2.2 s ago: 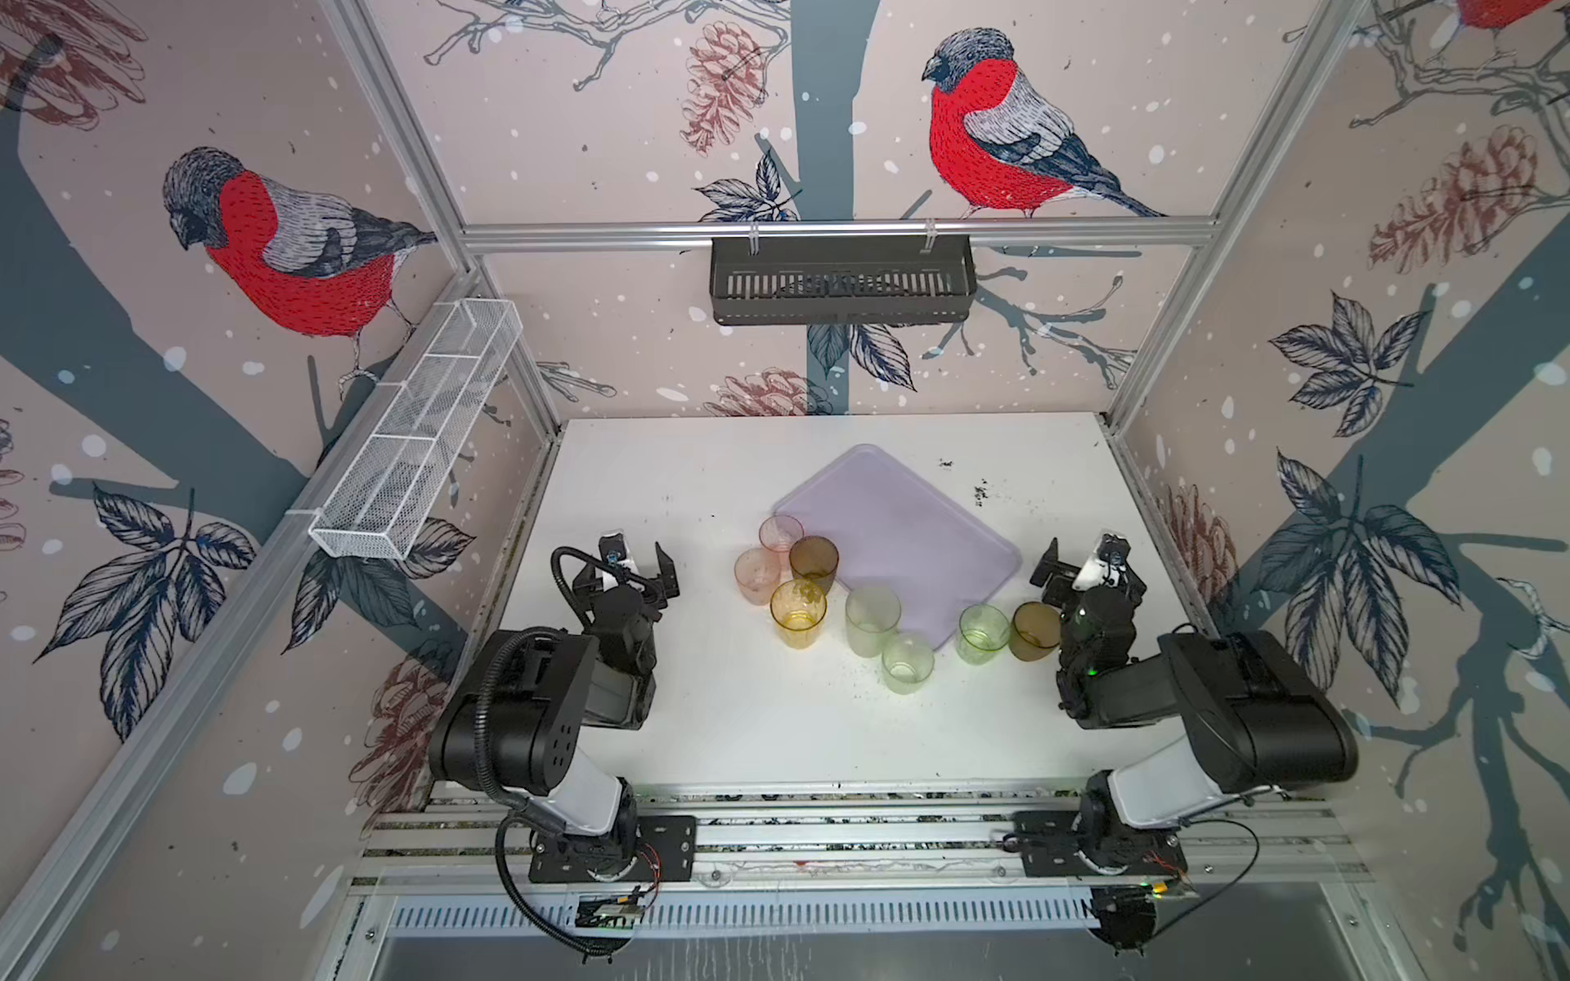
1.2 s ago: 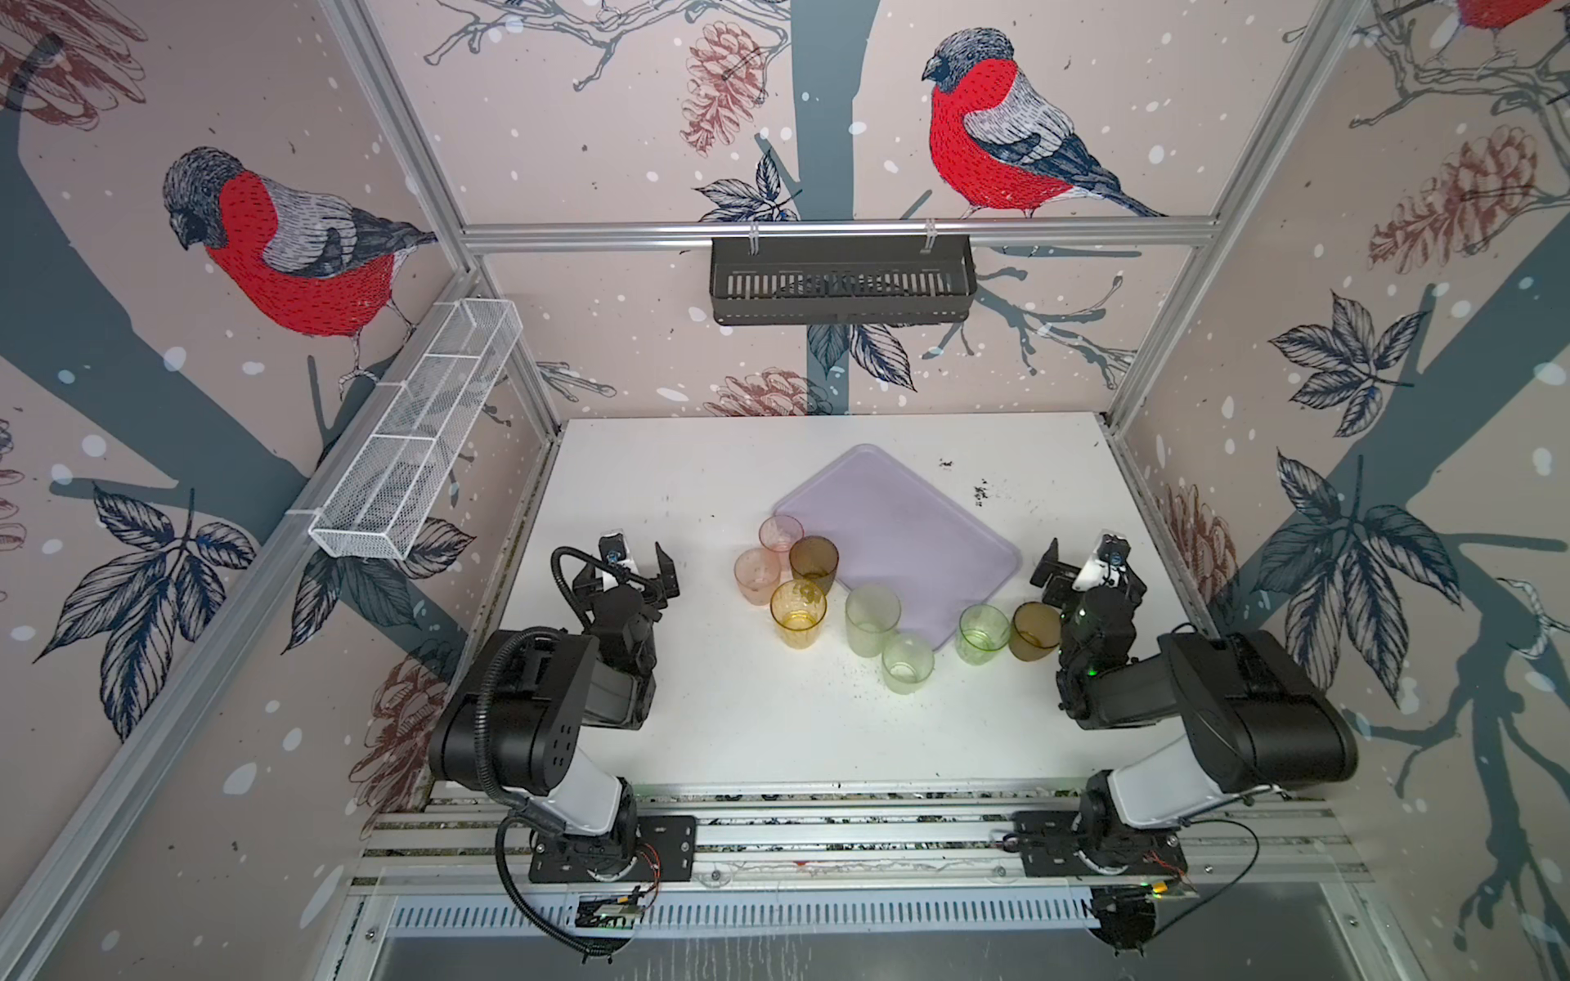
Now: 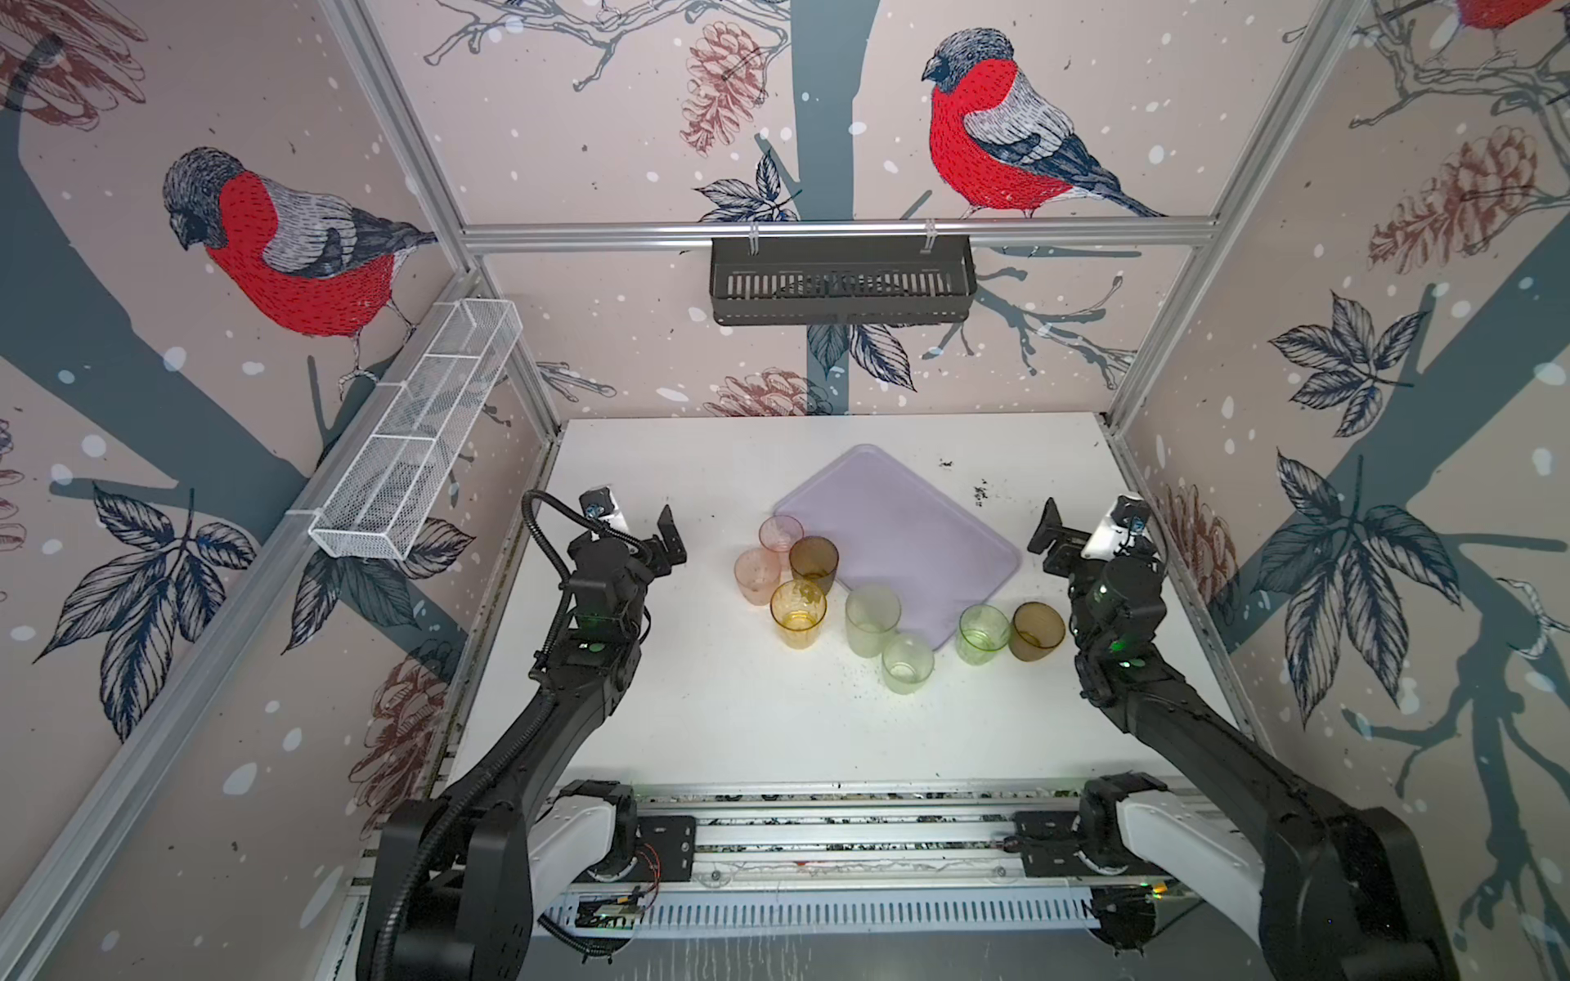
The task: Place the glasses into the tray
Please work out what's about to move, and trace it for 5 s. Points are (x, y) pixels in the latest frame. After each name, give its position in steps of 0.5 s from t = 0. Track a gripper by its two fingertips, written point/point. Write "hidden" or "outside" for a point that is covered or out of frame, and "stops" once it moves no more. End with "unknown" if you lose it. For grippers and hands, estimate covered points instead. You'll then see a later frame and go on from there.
robot's left gripper: (602, 522)/(665, 508) (631, 537)/(692, 520) (656, 558)/(717, 544) (730, 545)/(789, 547) (803, 536)/(860, 552) (835, 519)/(890, 540) (838, 520)/(892, 542) (832, 514)/(887, 538) (829, 518)/(884, 541) stops
robot's right gripper: (1055, 502)/(1120, 519) (1056, 496)/(1120, 521) (1026, 537)/(1089, 557) (1032, 571)/(1095, 595) (1040, 599)/(1097, 623) (1050, 609)/(1093, 632) (1054, 622)/(1081, 637) (1056, 626)/(1074, 636) (1055, 629)/(1066, 634) stops

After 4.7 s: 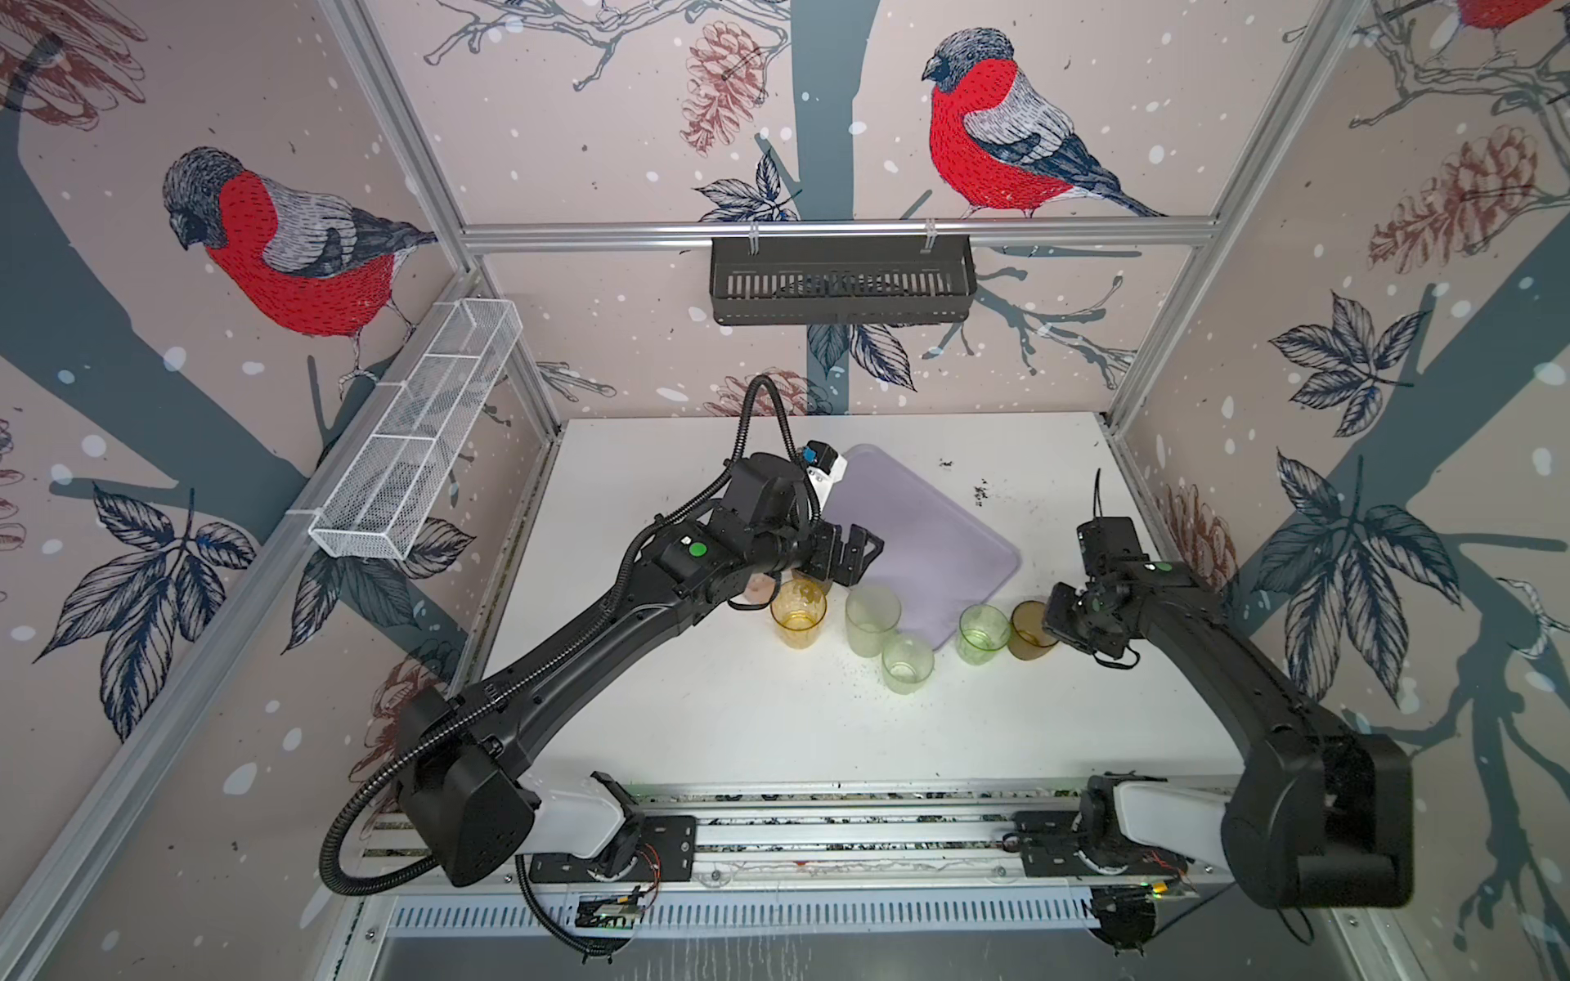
brown glass: (1033, 630) (1035, 624) (1041, 605) (1041, 580) (1030, 563) (1018, 547) (1008, 542) (993, 547) stops
robot's left gripper: (826, 524)/(881, 545) (823, 525)/(878, 546) (820, 523)/(876, 543) (820, 520)/(876, 541) (823, 519)/(879, 538) (834, 522)/(889, 541) (865, 533)/(917, 558) (882, 535)/(930, 566) stops
robot's right gripper: (1055, 629)/(1060, 632) (1058, 628)/(1059, 628) (1067, 612)/(1068, 613) (1068, 585)/(1070, 585) (1057, 562)/(1058, 563) (1043, 545)/(1044, 546) (1035, 539)/(1036, 539) (1019, 540)/(1020, 540) (1011, 537)/(1013, 538) stops

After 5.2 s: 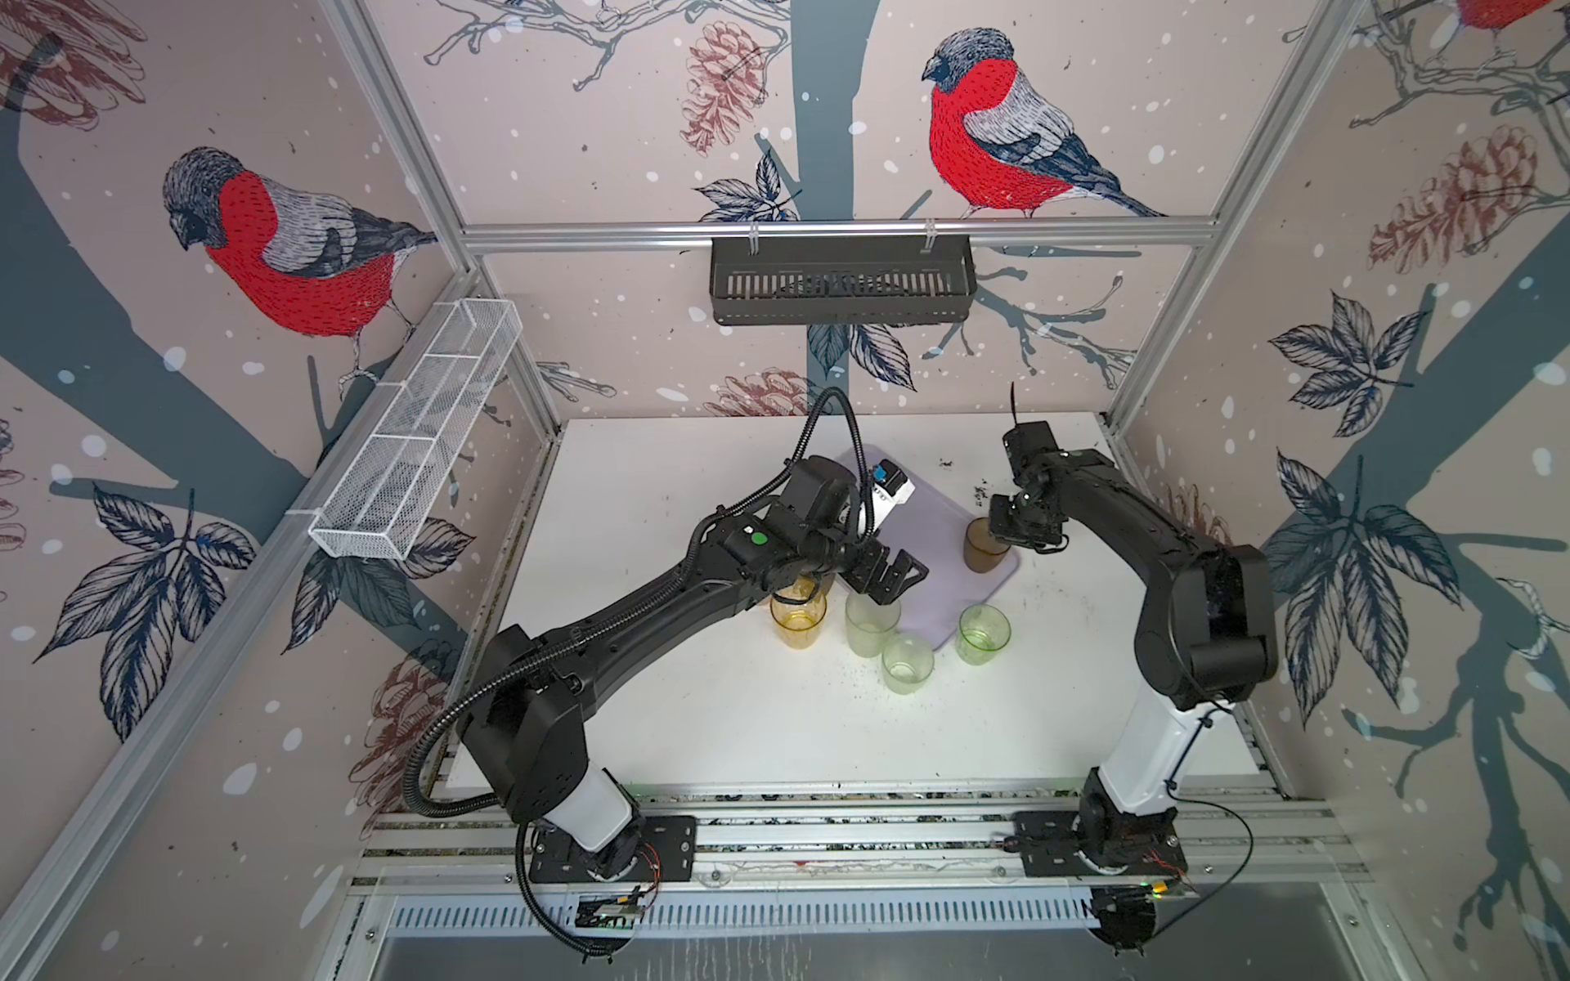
robot's left gripper: (882, 534)/(926, 573) (879, 535)/(925, 573) (870, 549)/(918, 583) (872, 552)/(926, 582) (886, 546)/(945, 573) (892, 554)/(950, 583) (887, 552)/(941, 590) (878, 559)/(930, 600) (870, 569)/(922, 609) stops
robot's right gripper: (1003, 534)/(1016, 537) (997, 519)/(1031, 524) (975, 519)/(1022, 525) (958, 543)/(1009, 546) (965, 568)/(1017, 572) (982, 581)/(1032, 589) (987, 599)/(1026, 606) (990, 613)/(1021, 620) (991, 619)/(1013, 624) stops

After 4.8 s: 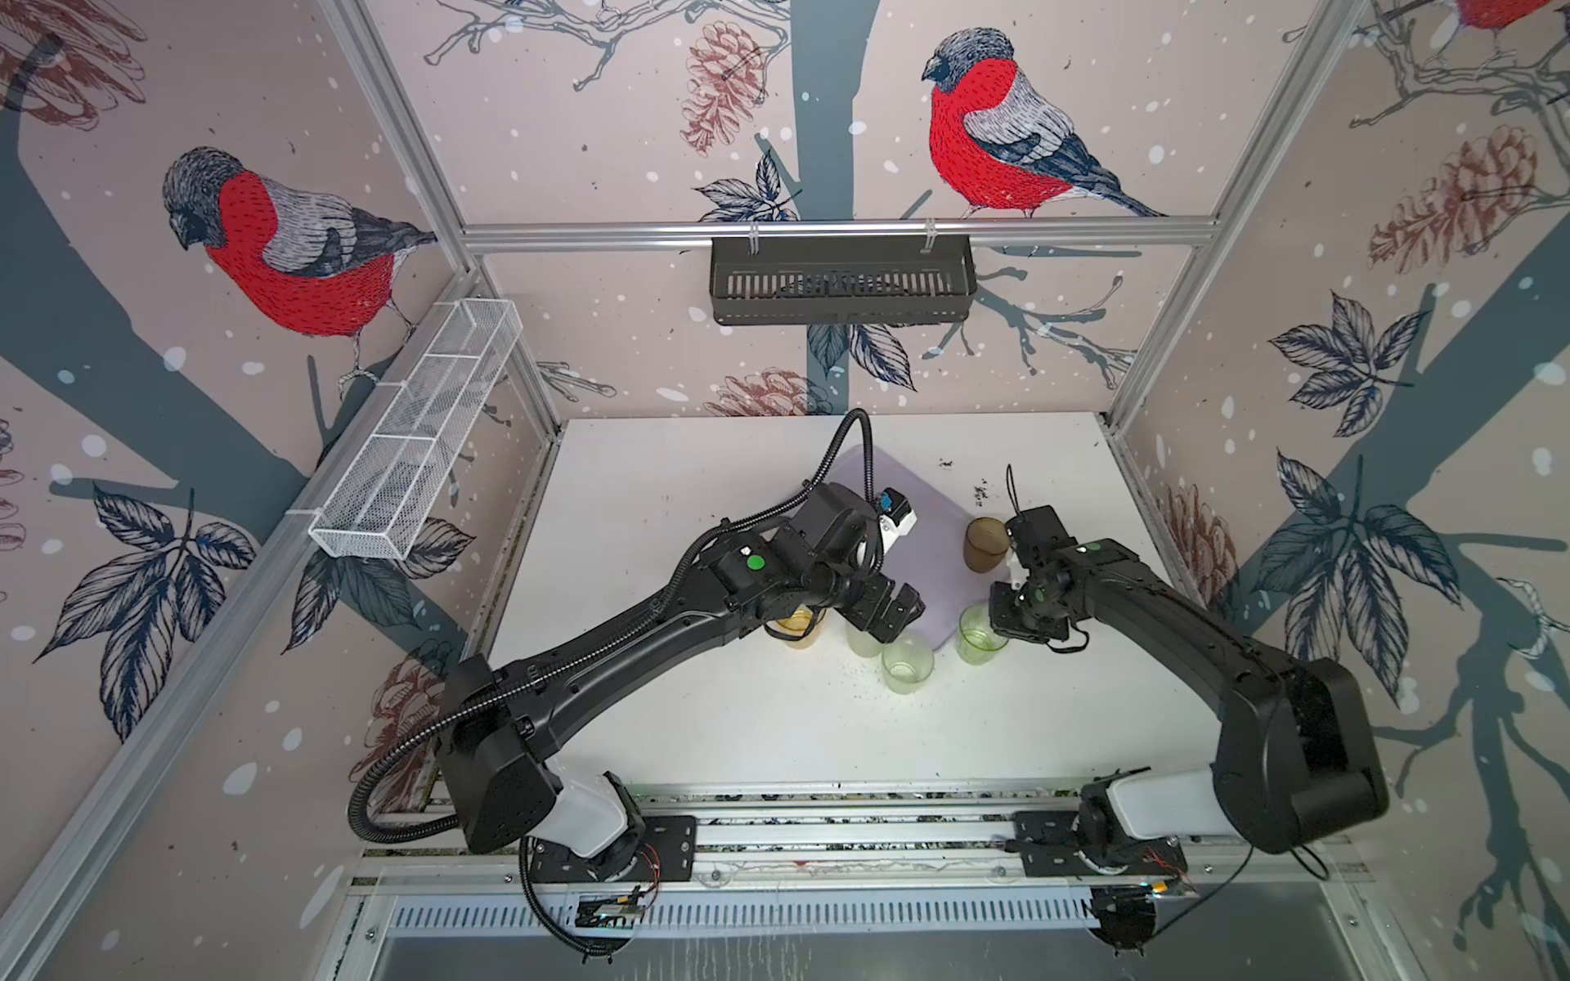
green glass: (981, 633) (981, 633) (981, 633) (983, 631) (984, 630) (986, 616) (983, 597) (968, 589) (953, 585) stops
robot's left gripper: (869, 570)/(922, 610) (869, 570)/(922, 610) (869, 570)/(921, 610) (868, 570)/(921, 610) (868, 570)/(921, 609) (867, 570)/(920, 610) (864, 566)/(917, 606) (849, 560)/(903, 596) (839, 552)/(893, 586) stops
robot's right gripper: (993, 624)/(1006, 627) (995, 624)/(1004, 626) (997, 624)/(1004, 625) (999, 625)/(1004, 626) (1003, 627)/(1006, 628) (1009, 616)/(1011, 617) (1003, 595)/(1004, 595) (984, 584)/(986, 585) (973, 581)/(974, 581) stops

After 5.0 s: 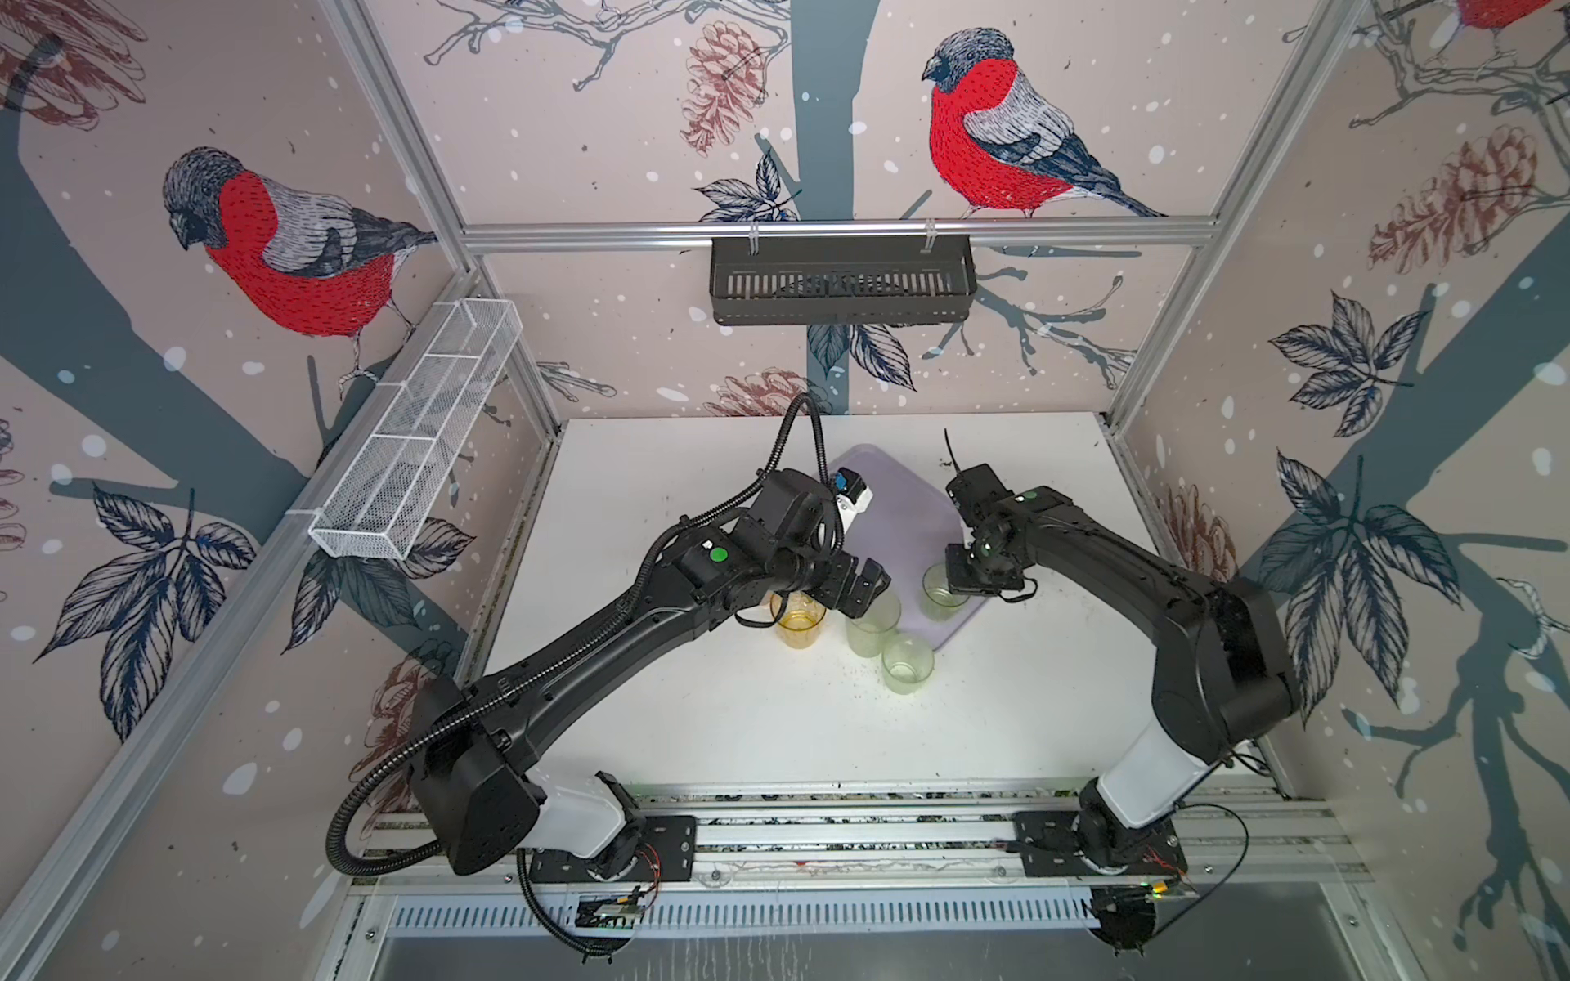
robot's left gripper: (833, 549)/(887, 582) (833, 549)/(887, 581) (833, 549)/(887, 581) (832, 549)/(886, 582) (833, 548)/(887, 579) (832, 534)/(890, 559) (806, 529)/(868, 543) (750, 524)/(812, 526) (735, 509)/(786, 510) (736, 518)/(776, 518) (743, 527)/(774, 527)
robot's right gripper: (965, 585)/(966, 585) (965, 585)/(966, 585) (964, 585)/(968, 585) (961, 584)/(973, 585) (958, 565)/(981, 567) (963, 545)/(996, 547) (970, 526)/(1017, 524) (962, 511)/(1016, 508) (948, 500)/(1004, 494) (936, 500)/(992, 493) (934, 495)/(990, 488)

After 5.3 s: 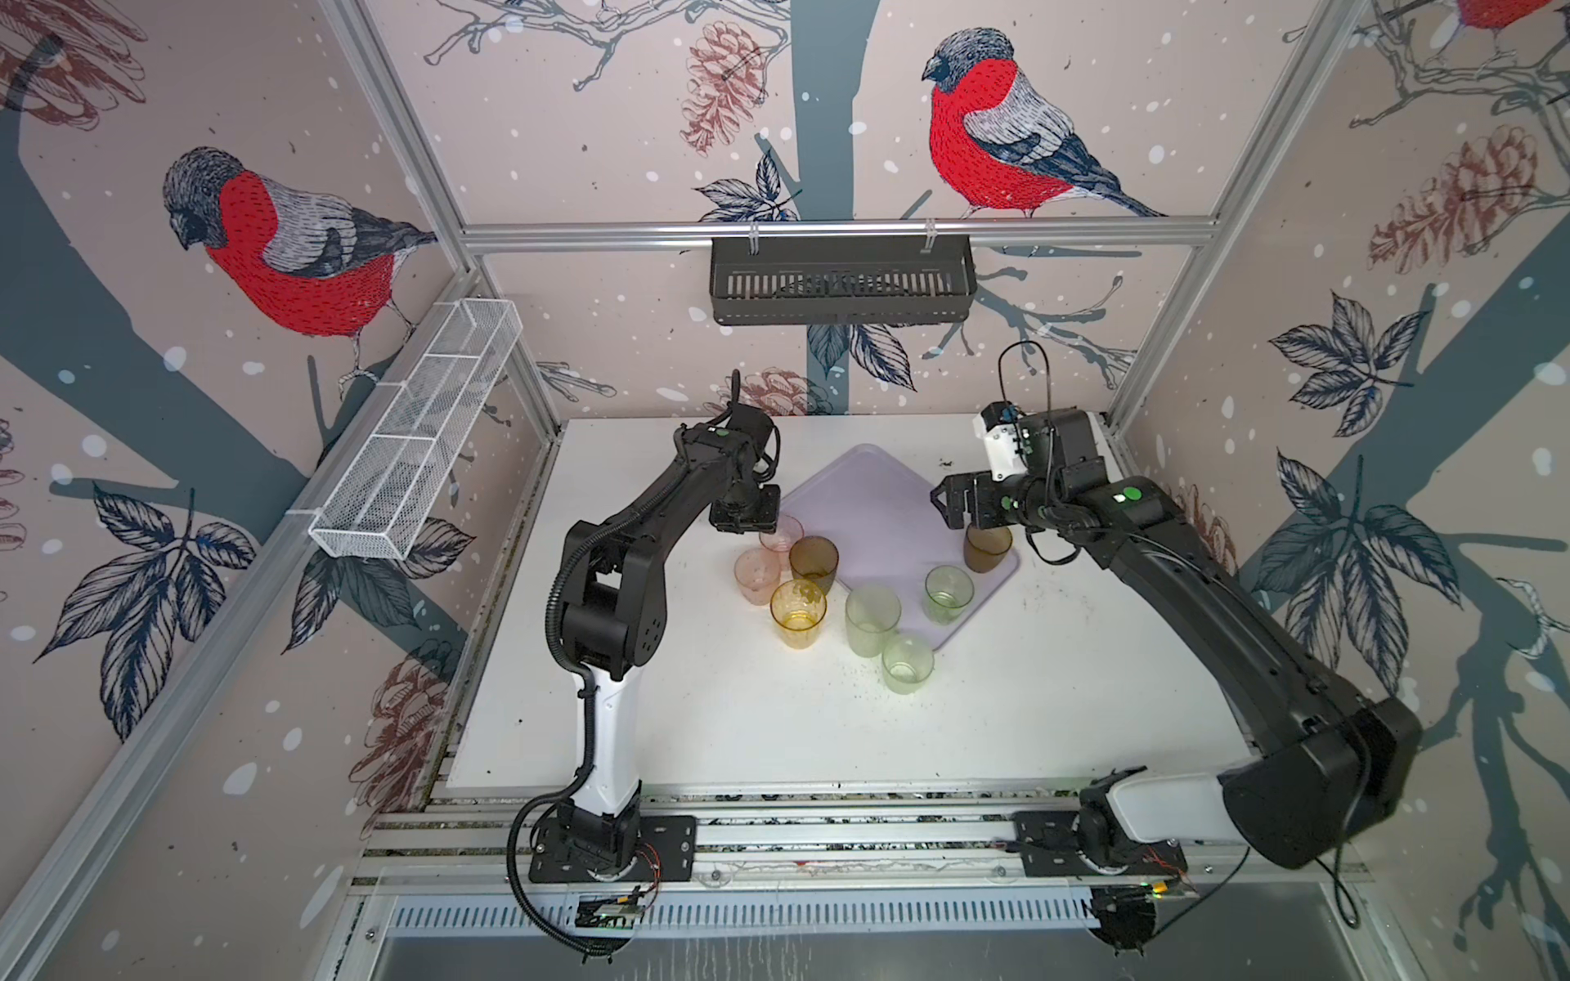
pink glass: (780, 540) (780, 540) (780, 540) (780, 540) (779, 530) (778, 519) (785, 497) (797, 494) (810, 491) stops
robot's left gripper: (746, 530)/(774, 530) (752, 535)/(770, 536) (757, 533)/(768, 533) (760, 531)/(767, 532) (759, 531)/(762, 531) (756, 515)/(758, 515) (765, 484)/(767, 484) (778, 475)/(780, 475) (792, 483)/(794, 483) stops

